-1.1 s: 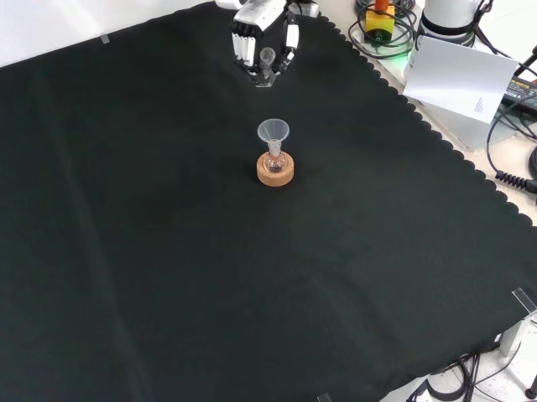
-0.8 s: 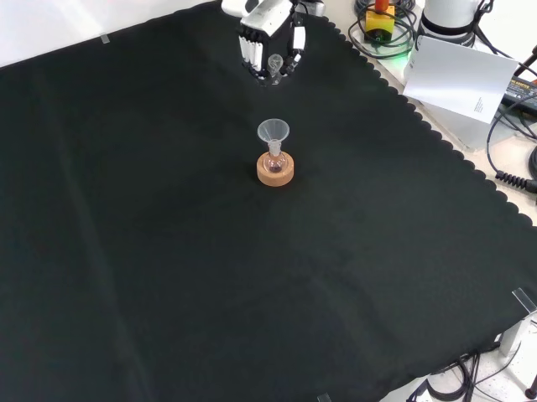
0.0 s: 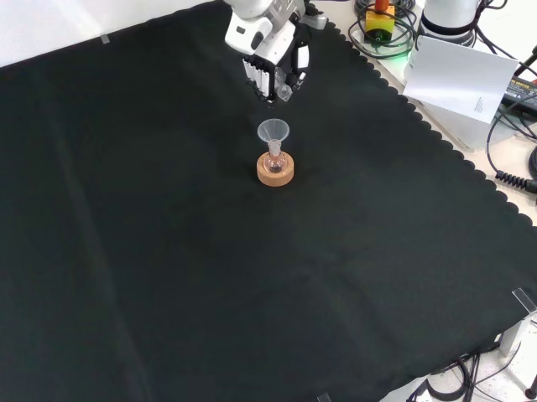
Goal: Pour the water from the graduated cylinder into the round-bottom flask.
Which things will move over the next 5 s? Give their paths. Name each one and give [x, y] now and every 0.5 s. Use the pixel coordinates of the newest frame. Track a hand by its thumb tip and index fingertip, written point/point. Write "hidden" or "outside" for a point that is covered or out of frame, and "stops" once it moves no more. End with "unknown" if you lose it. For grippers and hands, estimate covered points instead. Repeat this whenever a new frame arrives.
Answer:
clear graduated cylinder: [279, 82] [273, 84] [272, 85] [271, 87] [271, 88] [273, 92] stops
five-fingered robot hand: [290, 83]/[270, 93] [283, 85]/[263, 95] [282, 85]/[262, 97] [282, 85]/[261, 98] [281, 85]/[261, 99] stops

